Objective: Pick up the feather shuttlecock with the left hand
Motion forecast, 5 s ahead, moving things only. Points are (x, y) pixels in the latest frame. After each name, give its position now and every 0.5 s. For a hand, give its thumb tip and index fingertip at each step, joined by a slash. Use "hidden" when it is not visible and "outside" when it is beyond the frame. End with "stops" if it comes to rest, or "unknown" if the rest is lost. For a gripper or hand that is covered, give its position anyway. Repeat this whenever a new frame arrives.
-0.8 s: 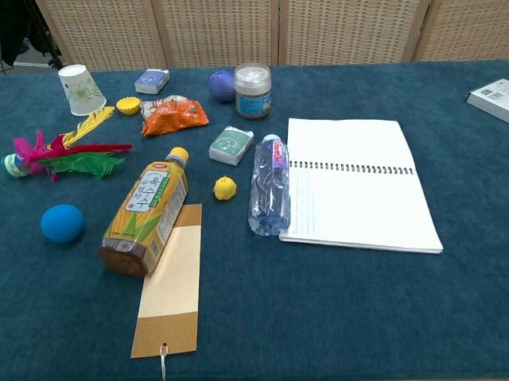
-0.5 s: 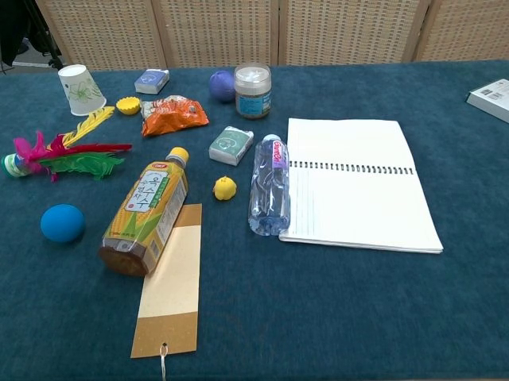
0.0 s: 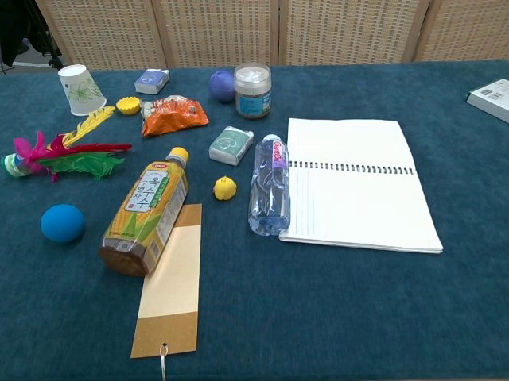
left robot hand: outside outside (1, 133)/(21, 91) (26, 132)/(42, 102) (46, 139)/(58, 117) (55, 148)/(64, 128) (56, 149)/(64, 131) (58, 150)/(64, 135) (61, 150)/(64, 137) (60, 147)/(61, 138) (56, 145)/(56, 139)

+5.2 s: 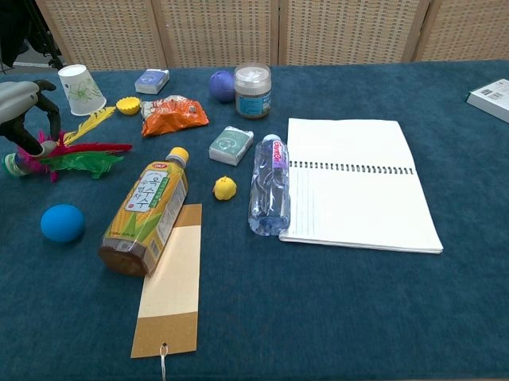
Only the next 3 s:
colorful feather shuttlecock: (63, 151) (64, 146) (70, 122) (62, 107) (51, 113) (40, 119) (29, 124)
left robot hand: (55, 144)/(55, 140) (57, 135)/(57, 130) (56, 119)/(59, 107) (45, 117)/(52, 89) (34, 125)/(40, 83) (29, 119)/(46, 82) outside

